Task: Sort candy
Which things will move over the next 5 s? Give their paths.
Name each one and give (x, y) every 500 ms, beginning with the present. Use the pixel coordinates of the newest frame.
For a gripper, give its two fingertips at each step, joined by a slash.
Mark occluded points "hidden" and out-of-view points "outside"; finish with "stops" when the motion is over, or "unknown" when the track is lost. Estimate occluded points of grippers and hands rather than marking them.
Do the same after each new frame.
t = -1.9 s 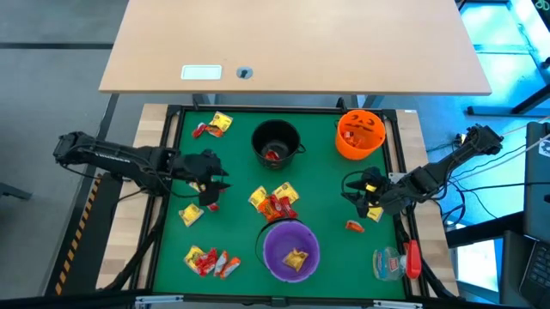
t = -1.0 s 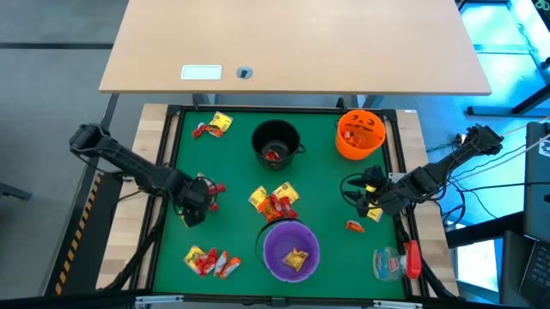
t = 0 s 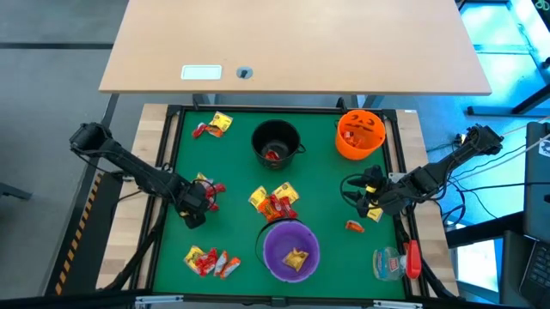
yellow candy packet: (191, 215) hidden hidden hidden (274, 221) (278, 233) (282, 244) (282, 248) stops
robot's left gripper: (188, 207)/(194, 216) (196, 210)/(196, 211) (241, 200)/(241, 201) (265, 211)/(264, 212) (280, 225)/(280, 226) (287, 237)/(286, 238) (286, 245)/(281, 253) (289, 239)/(280, 251) (278, 195)/(271, 210) (266, 166)/(263, 180) (267, 165)/(263, 179)
robot's right gripper: (343, 193)/(348, 183) (343, 191)/(348, 182) (342, 185)/(348, 177) (342, 181)/(349, 175) (342, 180)/(348, 174) (343, 180)/(349, 174) (343, 180)/(349, 174) (342, 180)/(349, 174) (341, 183)/(347, 175) stops

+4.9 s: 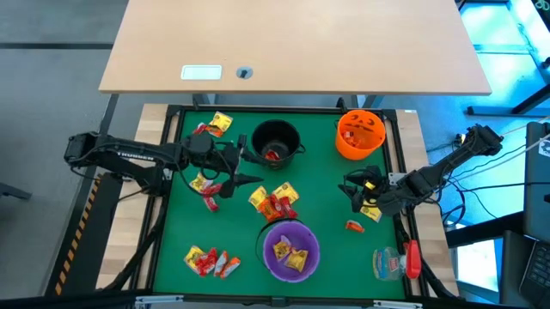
robot's right gripper: (339, 186)/(344, 178) (338, 186)/(344, 178) (338, 187)/(343, 180) (338, 187)/(343, 180) (340, 193)/(345, 185) (362, 206)/(369, 199) (364, 209)/(374, 199) (364, 213)/(376, 202) (367, 222)/(377, 210) (356, 226)/(366, 216) (359, 228)/(369, 218)

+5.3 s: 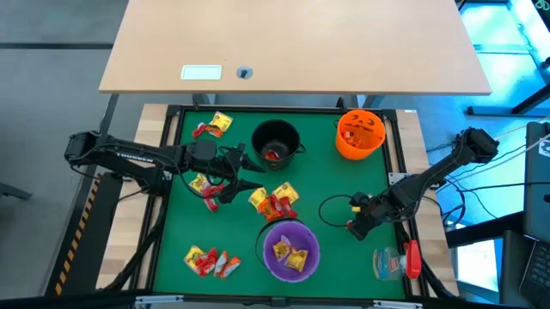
yellow candy packet: hidden hidden hidden (372, 209) (372, 209) hidden hidden (341, 200) (300, 210) (288, 234) (288, 238)
robot's left gripper: (265, 173)/(262, 186) (264, 175)/(261, 189) (264, 176)/(261, 189) (264, 176)/(261, 189) (264, 176)/(261, 190) (264, 179)/(260, 192) (264, 178)/(260, 192) (264, 178)/(261, 191) (262, 179)/(259, 193) (251, 186)/(249, 197) (251, 187)/(249, 199)
robot's right gripper: (352, 231)/(362, 221) (355, 229)/(365, 219) (361, 226)/(373, 217) (362, 220)/(376, 212) (364, 219)/(379, 212) (366, 219)/(369, 217) (367, 215)/(367, 214) (350, 203)/(350, 203) (302, 219)/(302, 219) (295, 245)/(295, 244) (296, 251)/(297, 241)

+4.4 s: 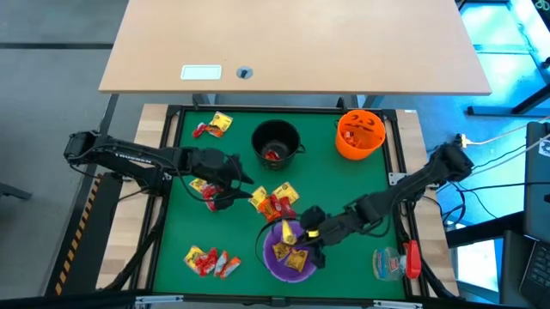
yellow candy packet: (288, 233) (288, 238) (288, 242) stops
yellow candy packet: (260, 198) (260, 198) (260, 198) (259, 197) (254, 190) (257, 208) (270, 240) (283, 255) (293, 260) stops
robot's left gripper: (253, 185)/(251, 197) (250, 186)/(249, 198) (252, 194)/(249, 206) (258, 193)/(254, 205) (252, 191)/(251, 191) (254, 193)/(254, 193) (264, 241)/(264, 241) (278, 245)/(275, 249) (273, 209)/(269, 220) (267, 174)/(265, 185) (266, 163)/(264, 174)
robot's right gripper: (295, 244)/(295, 244) (296, 252)/(297, 242) (299, 240)/(300, 229) (303, 231)/(304, 220) (302, 229)/(304, 218) (306, 221)/(309, 210) (311, 198)/(316, 189) (310, 198)/(316, 189) (311, 199)/(316, 190) (318, 194)/(323, 184) (321, 198)/(326, 189)

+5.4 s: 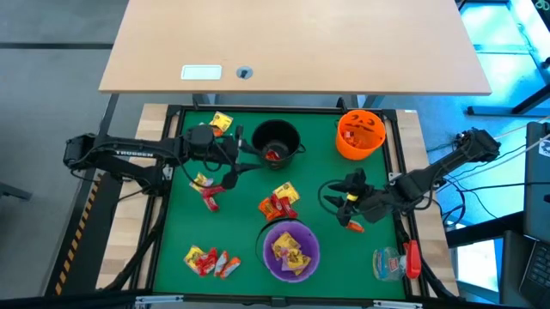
robot's left gripper: (265, 156)/(264, 166) (263, 152)/(261, 162) (250, 142)/(249, 151) (247, 144)/(246, 154) (246, 139)/(246, 148) (247, 148)/(247, 156) (248, 154)/(247, 163) (247, 160)/(246, 169) (247, 166)/(245, 174) stops
robot's right gripper: (324, 197)/(329, 188) (328, 194)/(332, 186) (327, 195)/(331, 187) (327, 199)/(329, 190) (331, 199)/(332, 191) (342, 214)/(346, 207) (352, 226)/(357, 217) (352, 227)/(361, 213) (352, 231)/(360, 215) (356, 225)/(358, 220) (350, 218)/(351, 215)

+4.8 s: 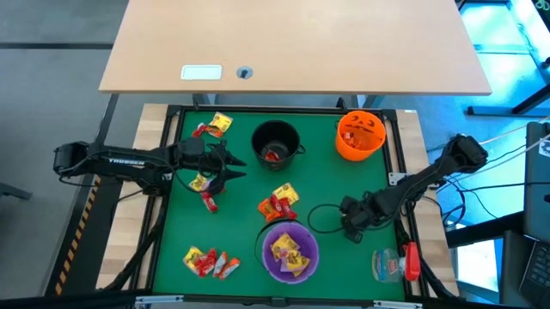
small orange wrapped candy: hidden (351, 169) (365, 143) (341, 142) (345, 140) (349, 138) stops
robot's left gripper: (246, 166)/(246, 174) (248, 157)/(248, 166) (248, 156)/(248, 165) (249, 155)/(249, 164) (249, 156)/(249, 165) (249, 156)/(249, 165) (248, 151)/(249, 159) (248, 147)/(248, 156) (245, 138)/(246, 147) (242, 113)/(244, 120) (232, 105)/(236, 111)
robot's right gripper: (354, 222)/(355, 220) (346, 197)/(348, 194) (360, 148)/(363, 146) (338, 139)/(341, 137) (353, 122)/(356, 121) (361, 126)/(371, 124) (355, 129)/(366, 127) (344, 142)/(352, 139) (334, 157)/(341, 151) (327, 177)/(332, 168) (322, 179)/(327, 169)

